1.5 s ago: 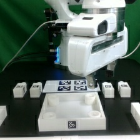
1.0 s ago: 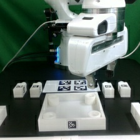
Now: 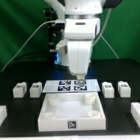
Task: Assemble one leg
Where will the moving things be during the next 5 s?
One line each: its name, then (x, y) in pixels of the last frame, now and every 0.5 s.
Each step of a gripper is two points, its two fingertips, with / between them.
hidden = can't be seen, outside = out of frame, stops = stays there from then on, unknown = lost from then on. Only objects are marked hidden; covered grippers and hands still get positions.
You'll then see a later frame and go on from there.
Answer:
white square tabletop: (72, 111) (72, 111) (72, 111) (72, 111) (73, 111) (75, 112) (83, 116) (102, 120) (107, 121) stops
robot gripper: (81, 85)/(81, 74) (79, 91)/(79, 79) (76, 97)/(76, 85) (74, 103)/(73, 91) (74, 101)/(73, 92) (74, 99)/(73, 94) (81, 100)/(81, 98) (100, 103)/(100, 101) (104, 106)/(103, 102) (103, 108)/(102, 100) (103, 111)/(100, 98)

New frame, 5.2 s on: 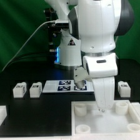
robot gripper: (102, 112)/(100, 98) (106, 102)/(111, 89) (110, 92)/(122, 80) (112, 88)/(135, 81) (114, 86)/(139, 82) (114, 85)/(139, 82) (115, 85)/(139, 83) (115, 86)/(139, 84) (115, 86)/(139, 85) (114, 87)/(136, 86) (118, 88)/(129, 87)

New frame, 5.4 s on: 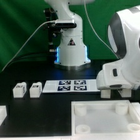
white table leg with tags: (124, 89) (123, 80) (125, 74) (131, 70) (135, 75) (135, 87) (136, 100) (136, 107) (135, 110) (134, 112) (133, 113)
robot gripper: (118, 88)/(129, 87) (118, 80)/(130, 78) (119, 70)/(133, 67) (123, 59)/(138, 56) (126, 61)/(139, 59) (126, 73)/(139, 71) (127, 85)/(139, 82) (126, 93)/(139, 90) (125, 97)/(139, 94) (121, 100)/(139, 95) (117, 101)/(139, 95)

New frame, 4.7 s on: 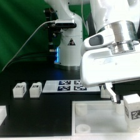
robot gripper: (119, 100)/(139, 95) (117, 101)/(139, 95) (117, 101)/(139, 95) (118, 104)/(139, 97) (120, 107)/(139, 99) (124, 108)/(139, 101) (125, 107)/(139, 105) (124, 105)/(139, 106) (130, 101)/(139, 106) (132, 100)/(139, 109) (125, 103)/(139, 110)

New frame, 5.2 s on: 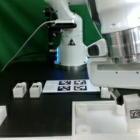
white table leg with tags: (133, 112) (135, 112) (137, 113) (137, 112) (135, 112) (133, 113) (133, 113) (134, 113) stops
robot gripper: (121, 104)/(139, 109) (124, 105)/(139, 104) (129, 105)/(139, 105) (133, 102)/(139, 106) (135, 99)/(139, 109) (129, 100)/(139, 110) (121, 105)/(139, 106) (123, 105)/(139, 104) (128, 104)/(139, 105) (129, 102)/(139, 107) (125, 103)/(139, 107)

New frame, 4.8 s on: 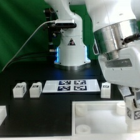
robot gripper: (129, 102)/(138, 107) (120, 104)/(139, 106) (115, 109)/(139, 104) (120, 108)/(139, 107) (124, 106)/(138, 109) (128, 104)/(136, 111) (125, 104)/(139, 113) (121, 105)/(139, 106) (120, 106)/(139, 103) (125, 105)/(139, 106) (130, 103)/(139, 109)

